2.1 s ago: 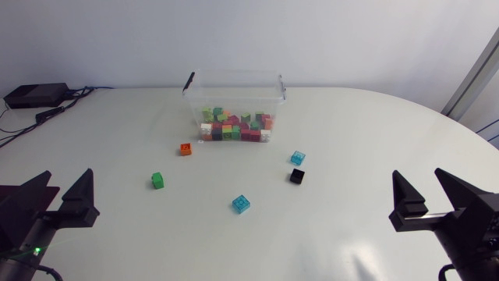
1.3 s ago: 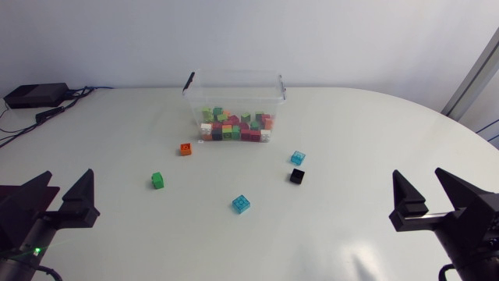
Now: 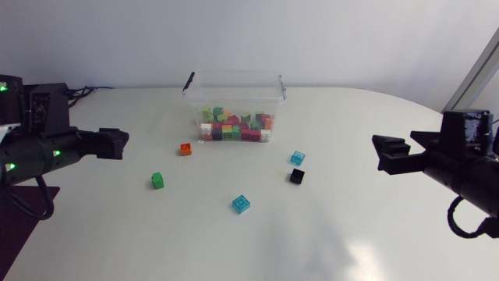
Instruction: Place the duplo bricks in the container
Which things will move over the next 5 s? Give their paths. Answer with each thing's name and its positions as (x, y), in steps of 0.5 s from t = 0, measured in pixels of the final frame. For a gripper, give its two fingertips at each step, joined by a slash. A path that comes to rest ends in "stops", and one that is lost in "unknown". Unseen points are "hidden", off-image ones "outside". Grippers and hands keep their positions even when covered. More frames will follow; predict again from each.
robot's left gripper: (97, 138)/(132, 140) (120, 147)/(148, 156) (141, 161)/(157, 180) (148, 165)/(154, 186) (153, 166)/(157, 187) (152, 169)/(157, 189) (153, 171)/(166, 188) (149, 168)/(164, 184) (153, 179)/(164, 191) (160, 183)/(165, 188) (155, 157)/(161, 163)
robot's right gripper: (367, 141)/(407, 138) (347, 160)/(381, 156) (336, 179)/(364, 166) (328, 191)/(348, 170) (321, 182)/(339, 160) (320, 183)/(337, 161) (321, 189)/(338, 167) (321, 196)/(338, 173) (321, 195)/(337, 173) (306, 194)/(321, 170) (296, 192)/(306, 169)

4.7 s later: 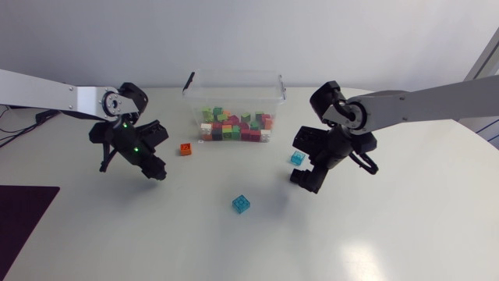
black duplo brick: (297, 176) (297, 176) (297, 177) (296, 170) (292, 150) (288, 134) (289, 128) (290, 122) (281, 107) (266, 85) (250, 63)
robot's left gripper: (158, 175)/(164, 181) (155, 148)/(161, 154) (160, 121)/(167, 128) (178, 100)/(185, 106) (197, 86)/(204, 90) (212, 66)/(219, 70) (223, 65)/(230, 68) (219, 49)/(240, 57) (185, 44)/(210, 55) (152, 77)/(175, 91) (143, 96)/(164, 110)
robot's right gripper: (300, 191)/(312, 167) (295, 193)/(304, 171) (294, 188)/(298, 177) (298, 182)/(301, 175) (288, 156)/(292, 148) (282, 143)/(287, 136) (284, 140)/(288, 134) (287, 133)/(292, 126) (281, 93)/(286, 87) (256, 64)/(263, 59) (243, 58)/(250, 54)

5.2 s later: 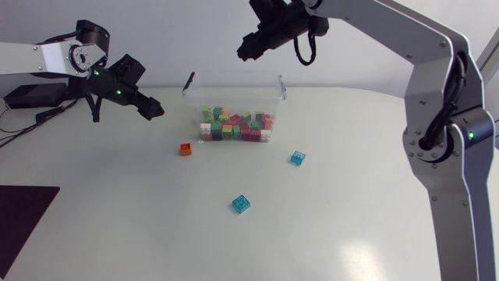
black duplo brick: (244, 54) (243, 79) (242, 103) (241, 123) stops
orange duplo brick: (186, 149) (186, 149) (186, 149) (186, 149) (186, 149) (186, 149) (186, 150) (187, 152) (181, 143) (175, 112) (184, 90)
robot's left gripper: (145, 102)/(165, 116) (145, 105)/(165, 118) (152, 99)/(172, 114) (152, 104)/(171, 118) (167, 121)/(179, 139) (180, 139)/(186, 159) (184, 139)/(188, 158) (187, 150)/(188, 158) (182, 149)/(182, 155) (173, 114)/(174, 121) (184, 94)/(187, 101)
robot's right gripper: (238, 59)/(246, 54) (234, 58)/(252, 49) (273, 52)/(297, 45) (285, 102)/(308, 96) (286, 134)/(306, 125) (286, 144)/(304, 133) (288, 146)/(305, 135) (288, 147)/(305, 136) (288, 156)/(304, 144) (291, 165)/(305, 153) (294, 163)/(303, 155)

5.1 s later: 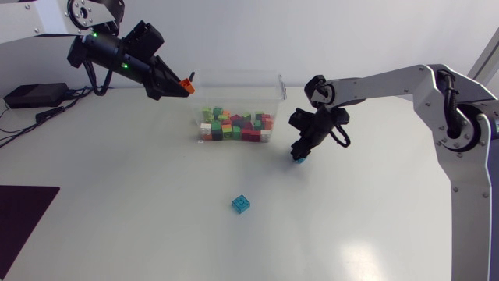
orange duplo brick: (186, 87) (194, 71) (201, 56) (209, 41) (212, 66) (215, 92) (218, 118) stops
translucent blue duplo brick: (299, 157) (298, 150) (296, 142) (294, 135) (292, 122) (290, 109) (288, 96) (274, 74) (264, 64) (256, 73) (246, 106)
robot's left gripper: (186, 91)/(189, 98) (192, 69)/(197, 75) (197, 52)/(204, 57) (206, 46)/(213, 51) (210, 51)/(217, 56) (209, 45)/(228, 56) (188, 41)/(213, 54) (168, 68)/(194, 84) (161, 88)/(186, 107) (147, 96)/(174, 118) (124, 113)/(153, 134)
robot's right gripper: (294, 162)/(301, 156) (295, 162)/(300, 156) (286, 148)/(292, 142) (286, 140)/(293, 134) (289, 142)/(295, 136) (291, 139)/(297, 133) (278, 100)/(286, 93) (264, 79)/(273, 74) (254, 70)/(262, 66) (249, 63)/(257, 60) (242, 70)/(259, 63)

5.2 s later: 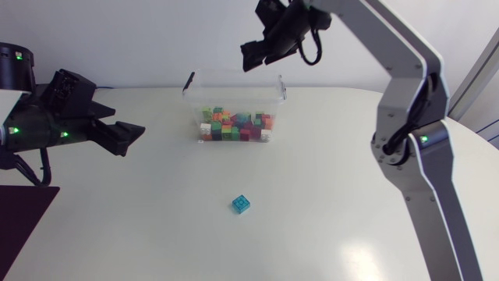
translucent blue duplo brick: (242, 119) (233, 118) (232, 118) (232, 118) hidden hidden hidden hidden hidden (232, 118) (232, 118)
translucent blue duplo brick: (241, 204) (241, 204) (241, 204) (241, 204) (241, 204) (241, 204) (242, 203) (245, 199) (249, 169) (253, 131) (254, 107)
robot's left gripper: (118, 115)/(148, 135) (106, 120)/(139, 138) (97, 137)/(133, 153) (92, 150)/(128, 166) (90, 167)/(125, 180) (88, 174)/(125, 186) (80, 172)/(119, 183) (78, 172)/(118, 181) (75, 172)/(116, 181) (70, 171)/(112, 178) (65, 171)/(106, 174)
robot's right gripper: (244, 72)/(267, 65) (277, 37)/(309, 32) (259, 101)/(289, 88) (247, 159)/(273, 139) (239, 196)/(262, 174) (237, 212)/(257, 190) (235, 212)/(254, 192) (240, 206)/(247, 199) (245, 168)/(253, 161) (253, 131)/(263, 125) (255, 92)/(266, 87)

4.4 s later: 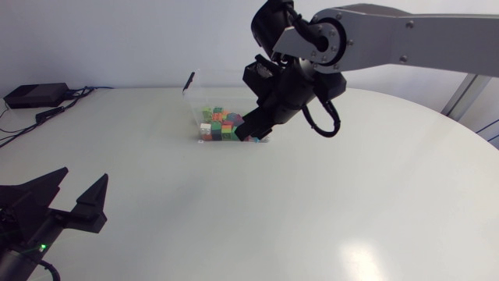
translucent blue duplo brick: (253, 136) (253, 112) (254, 88) (253, 67) hidden (255, 131) (255, 135) stops
robot's left gripper: (71, 171)/(113, 179) (68, 172)/(108, 175) (52, 171)/(94, 169) stops
robot's right gripper: (252, 138)/(262, 131) (257, 101)/(267, 96) (253, 87)/(263, 82) (248, 67)/(258, 63) (247, 65)/(256, 61) (242, 64)/(263, 57) (258, 59)/(287, 50) (317, 56)/(353, 47) (349, 75)/(390, 67) (362, 97)/(405, 90) (374, 119)/(420, 110)

